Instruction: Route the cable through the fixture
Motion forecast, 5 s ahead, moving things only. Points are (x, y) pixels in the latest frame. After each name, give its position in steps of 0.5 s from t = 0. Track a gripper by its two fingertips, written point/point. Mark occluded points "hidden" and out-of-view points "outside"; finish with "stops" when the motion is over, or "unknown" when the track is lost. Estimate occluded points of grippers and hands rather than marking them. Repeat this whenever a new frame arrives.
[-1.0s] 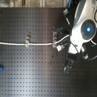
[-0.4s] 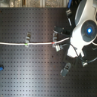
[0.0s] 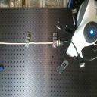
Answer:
white cable with colored marks: (49, 43) (50, 43) (50, 43) (49, 43) (49, 44) (49, 44) (50, 44) (50, 44) (52, 43) (52, 43) (51, 44)
robot's right gripper: (73, 41)/(73, 40) (73, 41)/(74, 40) (72, 38)/(73, 37) (72, 39)/(72, 38) (72, 41)/(72, 40) (72, 38)/(73, 37) (72, 38)/(73, 37) (73, 37)/(73, 36) (76, 35)/(77, 35) (76, 36)/(77, 35) (73, 36)/(74, 35)

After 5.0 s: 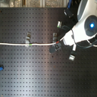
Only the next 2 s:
white cable with colored marks: (51, 44) (50, 44) (50, 44) (49, 45) (49, 45)
robot's right gripper: (73, 36)/(74, 35) (71, 34)/(72, 33) (71, 33)/(72, 33) (70, 34)/(71, 33) (69, 34)/(70, 34)

